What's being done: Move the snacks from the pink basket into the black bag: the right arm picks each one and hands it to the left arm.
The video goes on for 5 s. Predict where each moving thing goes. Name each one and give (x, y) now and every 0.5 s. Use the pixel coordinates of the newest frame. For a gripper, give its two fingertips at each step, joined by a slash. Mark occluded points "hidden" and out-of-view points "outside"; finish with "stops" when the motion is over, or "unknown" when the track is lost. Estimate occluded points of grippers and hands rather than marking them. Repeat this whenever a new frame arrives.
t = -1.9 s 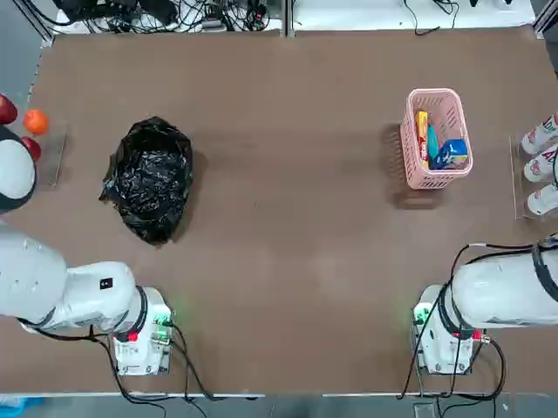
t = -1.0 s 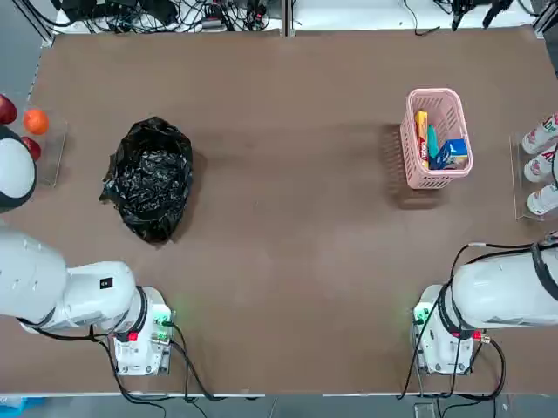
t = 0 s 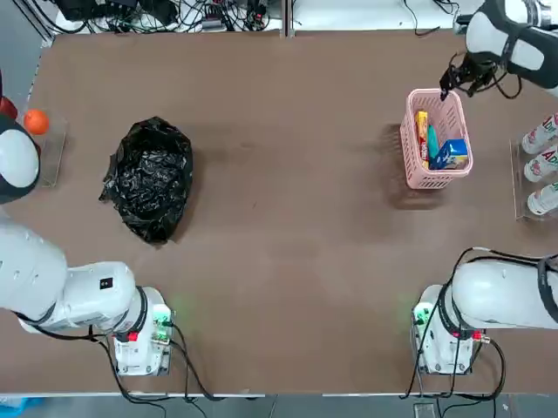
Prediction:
right gripper: (442, 99)/(469, 96) (454, 120)/(480, 117) (452, 133)/(476, 134) (448, 142)/(472, 144) (443, 142)/(466, 144) (440, 142)/(463, 144) (443, 143)/(464, 144) (444, 143)/(465, 144) (446, 141)/(467, 142) (446, 143)/(467, 145) (446, 147)/(467, 149)

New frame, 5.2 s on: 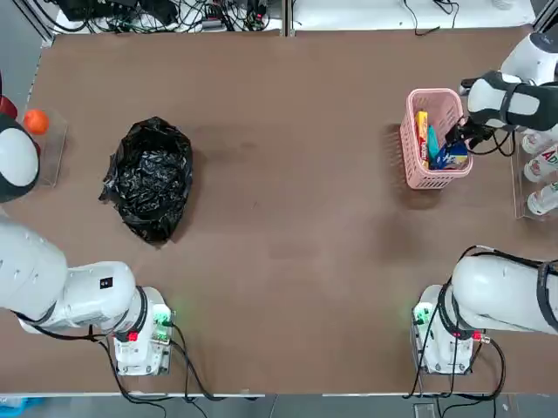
blue cookie box: (450, 157) (450, 157) (450, 157) (450, 157) (449, 157) (448, 158) (451, 151) (454, 141) (455, 130) (445, 117) (411, 107)
left gripper: outside outside outside outside outside outside outside outside outside (100, 33)/(106, 17) (123, 46)/(128, 28)
right gripper: (446, 148)/(466, 151) (446, 149)/(466, 151) (446, 150)/(465, 153) (446, 151)/(464, 154) (447, 152)/(463, 154) (447, 154)/(462, 155) (451, 145)/(465, 144) (458, 128)/(472, 126) (461, 111)/(475, 108) (452, 97)/(467, 96) (423, 85)/(437, 92)

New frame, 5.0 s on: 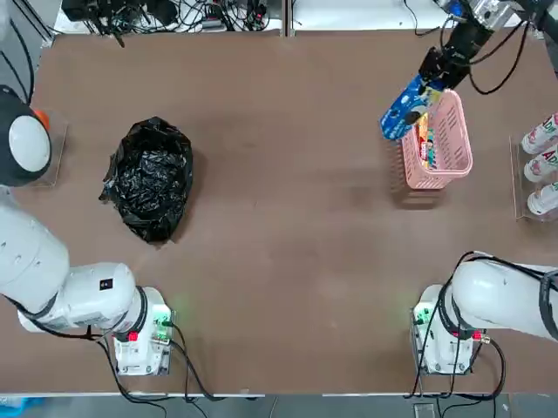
blue cookie box: (411, 107) (360, 95) (316, 88) (286, 90) (268, 94) (261, 94) (256, 93) (250, 96) (248, 98) (241, 96) (218, 94)
left gripper: (123, 46)/(128, 28) (153, 47)/(160, 28) (188, 48)/(195, 27) (214, 58)/(222, 35) (222, 77)/(231, 52) (227, 98)/(235, 71) (234, 107)/(242, 81) (238, 112)/(244, 86) (240, 113)/(244, 92) (236, 110)/(238, 92) (213, 107)/(215, 90)
right gripper: (423, 85)/(437, 92) (376, 72)/(389, 86) (335, 68)/(346, 86) (304, 73)/(315, 93) (286, 79)/(296, 102) (277, 80)/(287, 103) (272, 79)/(282, 103) (266, 82)/(277, 107) (262, 83)/(274, 110) (257, 79)/(270, 111) (256, 76)/(270, 110)

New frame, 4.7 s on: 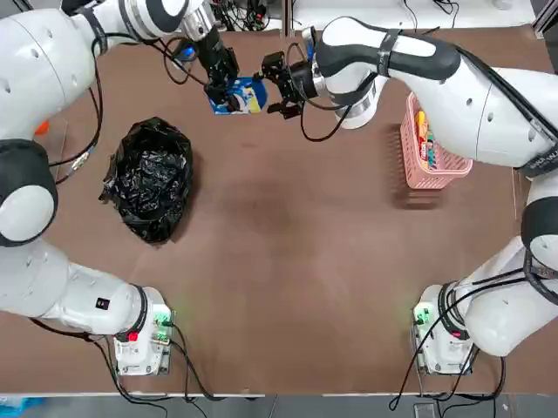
blue cookie box: (237, 96) (206, 93) (159, 110) (154, 136) (151, 152) (152, 158) (153, 165) stops
left gripper: (233, 109)/(235, 91) (200, 106)/(201, 90) (153, 119)/(157, 104) (148, 145)/(152, 129) (145, 160)/(149, 144) (143, 160)/(153, 139) (136, 151)/(152, 130) (125, 102)/(140, 79) (105, 56)/(116, 32) outside outside
right gripper: (255, 77)/(268, 111) (256, 75)/(271, 109) (282, 71)/(301, 95) (330, 71)/(356, 82) (372, 71)/(402, 73) (398, 75)/(426, 77) (406, 91)/(434, 92) (414, 103)/(441, 104) (421, 113)/(446, 117) (423, 125)/(447, 129) (423, 135)/(446, 139)

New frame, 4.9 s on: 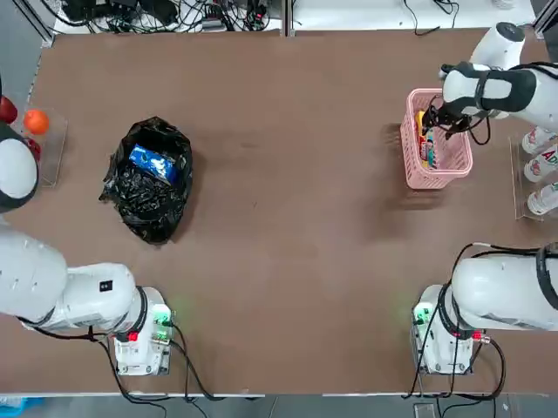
right gripper: (423, 134)/(446, 138) (421, 137)/(443, 142) (420, 140)/(440, 146) (418, 142)/(438, 148) (418, 142)/(436, 148) (418, 143)/(434, 150) (418, 144)/(432, 151) (418, 144)/(432, 151) (418, 144)/(430, 150) stops

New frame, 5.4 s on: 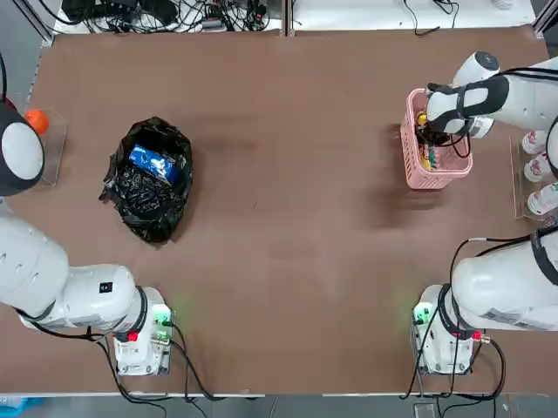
yellow snack bag: (424, 142) (425, 140) (426, 137) (428, 133) (431, 128) (433, 116) (429, 93) (391, 74) (332, 64) (274, 59) (244, 57)
left gripper: outside outside outside outside outside outside outside outside outside (142, 30)/(151, 9) (178, 50)/(188, 25)
right gripper: (420, 145)/(427, 148) (420, 143)/(427, 146) (420, 142)/(427, 144) (422, 137)/(428, 138) (428, 128)/(433, 128) (432, 115)/(437, 113) (427, 93)/(432, 90) (391, 77)/(395, 74) (332, 69)/(337, 66) (275, 68)/(278, 64) (245, 66)/(248, 63)

